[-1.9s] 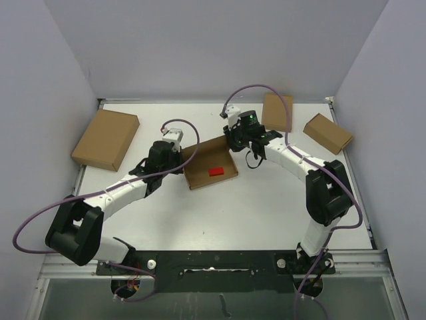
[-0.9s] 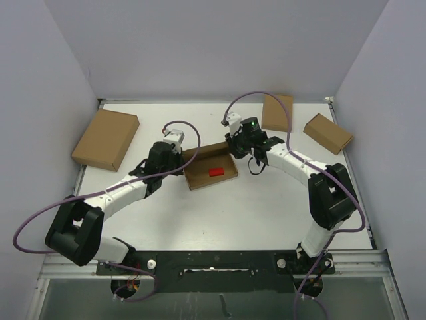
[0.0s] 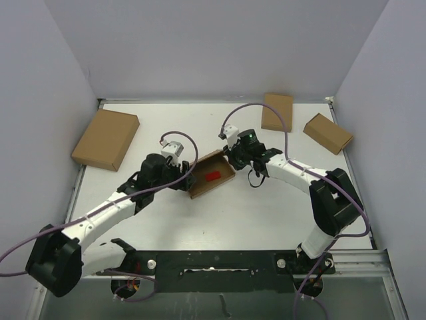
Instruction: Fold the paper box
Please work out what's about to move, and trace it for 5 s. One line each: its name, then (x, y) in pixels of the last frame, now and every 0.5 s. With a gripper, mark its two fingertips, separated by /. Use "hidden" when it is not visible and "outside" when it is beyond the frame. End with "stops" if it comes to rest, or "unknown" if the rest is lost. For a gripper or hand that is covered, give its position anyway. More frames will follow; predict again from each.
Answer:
robot's left gripper: (183, 175)/(195, 179) (180, 178)/(191, 182) (187, 155)/(193, 156) (194, 161)/(199, 162) (196, 171)/(200, 172) (197, 177)/(201, 177) (197, 183)/(201, 183) (197, 184)/(201, 184) (188, 166)/(200, 166) (171, 193)/(187, 186) (173, 197)/(187, 187)
robot's right gripper: (230, 162)/(232, 160) (229, 163)/(231, 162) (229, 167)/(233, 164) (240, 170)/(246, 162) (234, 148)/(236, 141) (222, 171)/(222, 169) (222, 178)/(223, 177) (222, 179)/(223, 177) (226, 162)/(228, 157) (228, 164)/(232, 163) (228, 166)/(231, 166)

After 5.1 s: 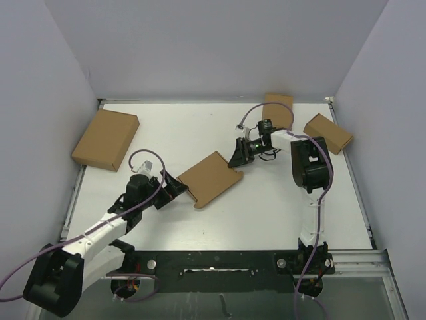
brown cardboard box: (211, 179) (213, 178) (215, 177) (215, 176) (215, 175) (216, 172) (213, 168) (206, 167) stops
robot's left gripper: (174, 196)/(187, 186) (180, 198)/(193, 187) (184, 193)/(197, 182) (188, 187)/(197, 178) (192, 179)/(196, 174) (193, 176)/(195, 172) (192, 172)/(194, 166) (191, 172)/(193, 166) (191, 174)/(193, 167) (191, 174)/(192, 167) (192, 177)/(194, 159)
robot's right gripper: (229, 166)/(231, 166) (233, 164)/(234, 164) (233, 164)/(234, 165) (233, 164)/(234, 165) (234, 165)/(236, 166) (247, 148)/(251, 144) (236, 185)/(233, 160) (227, 190)/(222, 164) (223, 183)/(221, 163) (221, 177)/(220, 167) (222, 174)/(222, 166)

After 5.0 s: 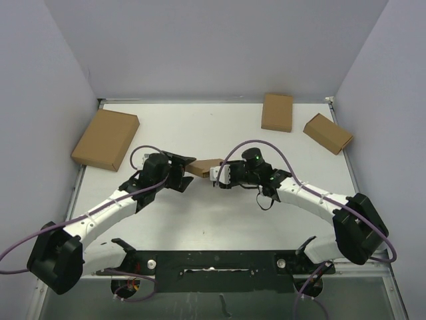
brown cardboard box: (206, 168) (221, 153) (223, 155) (221, 168) (221, 176) (220, 180) stops
robot's left gripper: (192, 176)/(194, 159) (183, 172)/(189, 153) (166, 181)/(183, 177) (172, 190)/(187, 185) (176, 195)/(192, 187) (177, 189)/(192, 182) (181, 181)/(197, 178) (184, 183)/(200, 179) (187, 184)/(203, 179) (192, 182)/(207, 175) (192, 184)/(207, 176)
robot's right gripper: (222, 174)/(222, 166) (231, 164)/(234, 156) (230, 155)/(232, 152) (226, 166)/(227, 168) (223, 176)/(230, 181) (246, 173)/(255, 172) (244, 195)/(243, 178) (235, 181)/(240, 176) (233, 179)/(237, 179) (238, 177)/(241, 178) (232, 180)/(235, 180)

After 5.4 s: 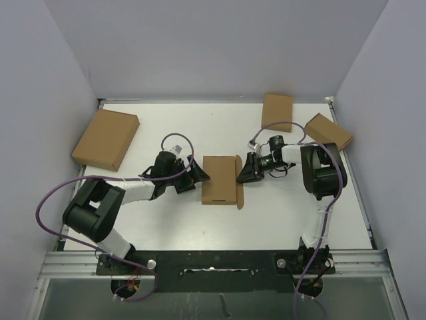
brown cardboard box: (222, 180) (221, 181) (219, 181) (221, 181) (224, 181) (227, 180) (229, 179) (231, 178) (230, 178) (221, 175) (210, 172)
robot's left gripper: (195, 186)/(209, 177) (199, 186)/(212, 177) (199, 186)/(212, 178) (201, 187)/(213, 180) (198, 187)/(212, 179) (203, 185)/(215, 176) (207, 184)/(217, 176) (215, 182)/(222, 176) (218, 179)/(221, 175) (208, 179)/(211, 176) (196, 172)/(198, 169)
robot's right gripper: (237, 181)/(239, 182) (236, 177)/(239, 180) (233, 180)/(236, 181) (231, 180)/(236, 180) (237, 180)/(238, 181) (240, 179)/(242, 180) (243, 178)/(244, 180) (244, 178)/(245, 180) (244, 178)/(245, 180) (247, 164)/(249, 163) (248, 195)/(247, 173)

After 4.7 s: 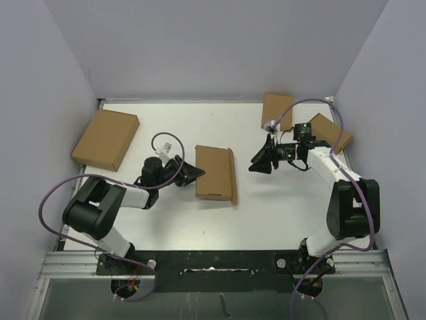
brown cardboard box: (216, 173) (206, 171) (206, 172) (205, 174) (209, 176) (213, 177) (208, 176) (204, 180) stops
robot's left gripper: (202, 174)/(204, 172) (191, 171)/(193, 168) (190, 176)/(191, 173) (191, 174)/(192, 172) (196, 177)/(197, 174) (202, 176)/(204, 174) (195, 175)/(196, 172) (191, 180)/(192, 176) stops
robot's right gripper: (249, 169)/(250, 161) (241, 204)/(236, 181) (239, 185)/(239, 174) (232, 181)/(233, 180) (230, 178)/(230, 176) (231, 177)/(232, 175) (236, 186)/(236, 172) (233, 213)/(226, 195) (226, 213)/(220, 200) (224, 210)/(221, 203) (223, 207)/(222, 205)

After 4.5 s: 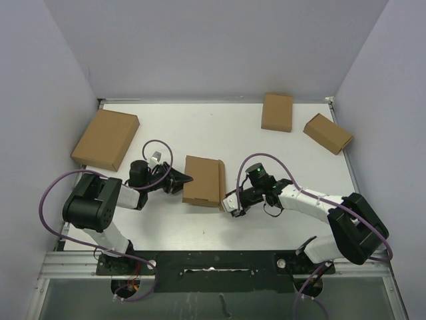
robot's left gripper: (191, 182)/(192, 178) (190, 182)/(191, 179) (190, 182)/(191, 178) (190, 180)/(191, 177) (190, 179)/(191, 176) (190, 177)/(192, 174) (191, 179)/(194, 177) (192, 180)/(196, 179) (195, 182)/(199, 182) (196, 184)/(199, 186) (196, 184)/(200, 186)
robot's right gripper: (224, 210)/(221, 203) (223, 206)/(222, 204) (222, 203)/(222, 202) (223, 200)/(223, 198) (223, 199)/(223, 198) (222, 198)/(222, 197) (222, 200)/(221, 197) (234, 185)/(234, 179) (240, 175)/(243, 170) (238, 173)/(242, 170) (235, 176)/(238, 174)

